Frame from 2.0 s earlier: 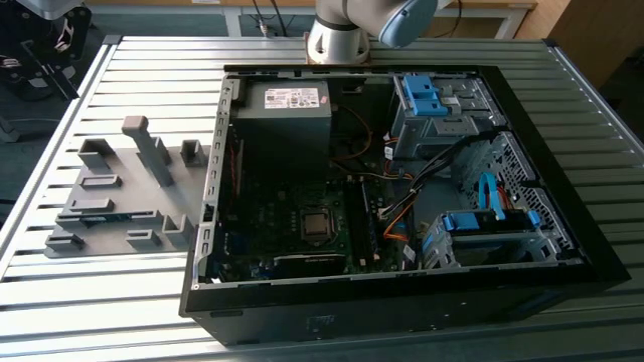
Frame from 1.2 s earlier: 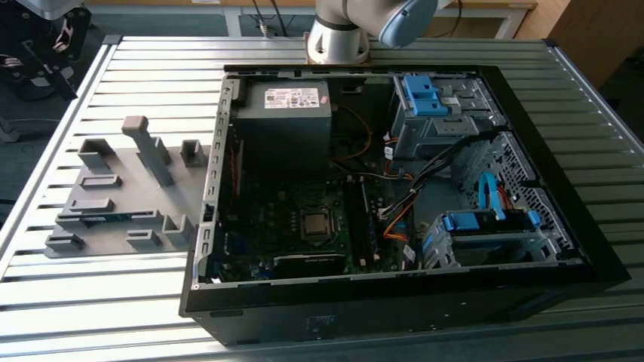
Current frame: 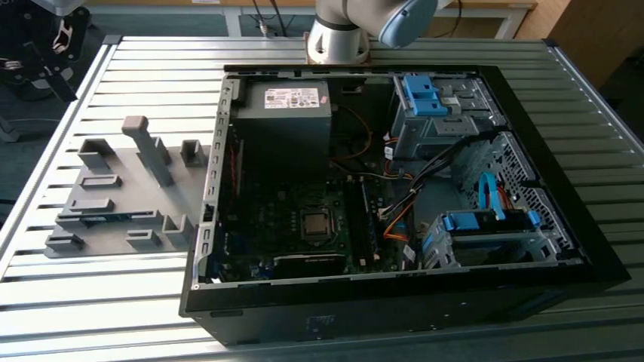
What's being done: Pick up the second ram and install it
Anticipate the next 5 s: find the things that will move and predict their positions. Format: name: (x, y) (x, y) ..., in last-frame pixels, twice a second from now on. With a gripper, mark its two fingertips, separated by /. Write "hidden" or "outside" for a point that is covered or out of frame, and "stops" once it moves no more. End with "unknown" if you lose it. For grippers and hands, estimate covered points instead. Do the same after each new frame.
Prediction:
gripper: (80, 112)/(80, 112) (80, 112)/(80, 112) (79, 112)/(79, 112) (72, 114)/(71, 114) (70, 114)/(70, 114) (70, 115)/(70, 115) (66, 116)/(66, 116) (64, 117)/(64, 117) (64, 118)/(64, 118) (62, 119)/(62, 119) (59, 121)/(59, 121)

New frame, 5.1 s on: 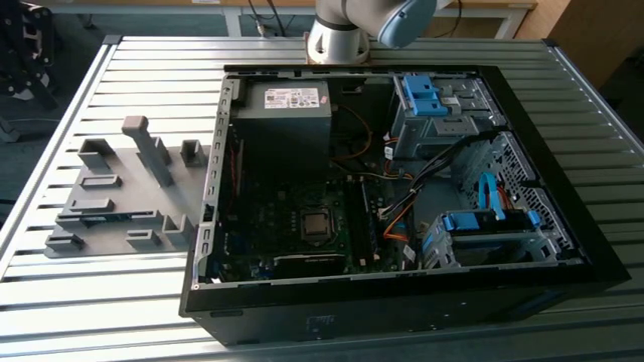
gripper: (59, 121)/(59, 121) (60, 122)/(60, 123) (57, 124)/(57, 124) (55, 126)/(55, 126) (56, 129)/(56, 129) (59, 128)/(53, 136) (61, 128)/(53, 140) (62, 130)/(55, 142) stops

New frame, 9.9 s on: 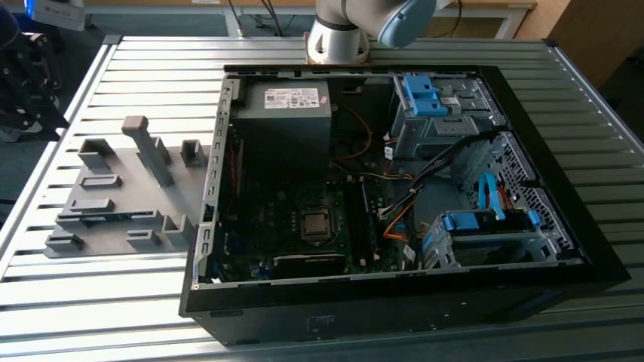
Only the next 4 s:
gripper: (69, 139)/(62, 151) (70, 141)/(62, 153) (69, 146)/(62, 158) (71, 150)/(64, 162) (72, 156)/(65, 168) (74, 162)/(67, 174) (76, 166)/(69, 178) stops

